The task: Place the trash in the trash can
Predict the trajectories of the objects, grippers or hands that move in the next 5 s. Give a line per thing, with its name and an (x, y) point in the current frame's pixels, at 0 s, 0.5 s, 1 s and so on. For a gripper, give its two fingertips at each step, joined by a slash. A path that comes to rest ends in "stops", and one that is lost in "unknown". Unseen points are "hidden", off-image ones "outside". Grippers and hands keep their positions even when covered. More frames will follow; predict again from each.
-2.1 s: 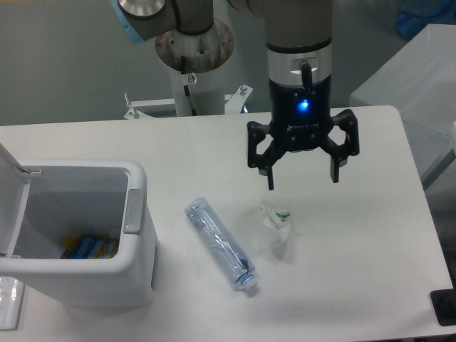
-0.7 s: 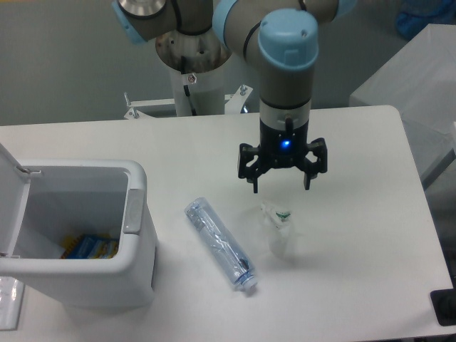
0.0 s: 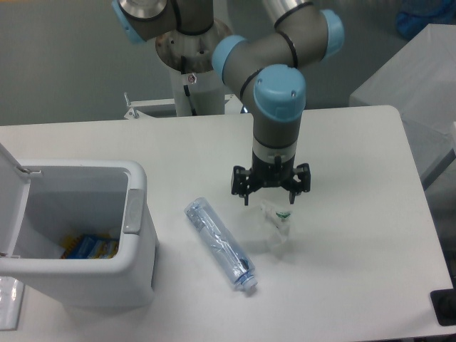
crumpled white and green wrapper: (276, 228) (276, 228) (276, 228) (275, 234) (281, 238) (289, 235) (277, 232) (204, 220) (127, 205) (77, 202) (98, 241)
gripper: (290, 200)/(248, 202) (286, 221)/(246, 222) (277, 225)/(253, 225) (274, 225)/(267, 226) (284, 225)/(283, 225) (305, 212)/(304, 213) (287, 207)/(286, 206) (226, 191)/(225, 191) (137, 162)/(137, 162) (85, 175)/(78, 173) (116, 186)/(62, 166)

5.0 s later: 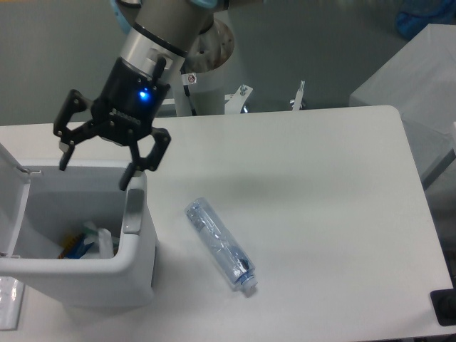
clear plastic bottle: (222, 244) (222, 244) (222, 244) (222, 244) (222, 244) (222, 244) (221, 244) (220, 244) (221, 243) (223, 245) (234, 255)
gripper: (116, 186)/(62, 166) (218, 203)/(172, 201) (278, 234)/(242, 247) (293, 261)/(261, 278) (282, 279)/(250, 296) (270, 282)/(243, 295) (266, 284)/(245, 294) (264, 285)/(249, 293) (260, 286)/(250, 292) (259, 288)/(251, 291) (277, 289)/(268, 293)

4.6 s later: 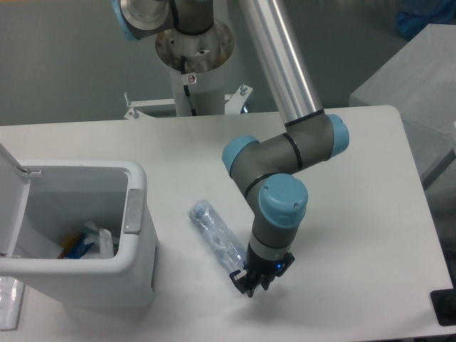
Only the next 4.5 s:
clear plastic bottle: (223, 245) (236, 257) (244, 262) (253, 249) (252, 223) (192, 203) (116, 185) (63, 191) (88, 249) (88, 249)
gripper: (260, 289)/(252, 292) (278, 287)/(269, 292) (285, 282)/(278, 285) (298, 256)/(290, 258) (302, 202)/(292, 204) (231, 156)/(219, 155) (128, 163)/(116, 162) (69, 187)/(46, 183) (104, 193)/(32, 180) (164, 194)/(94, 185)

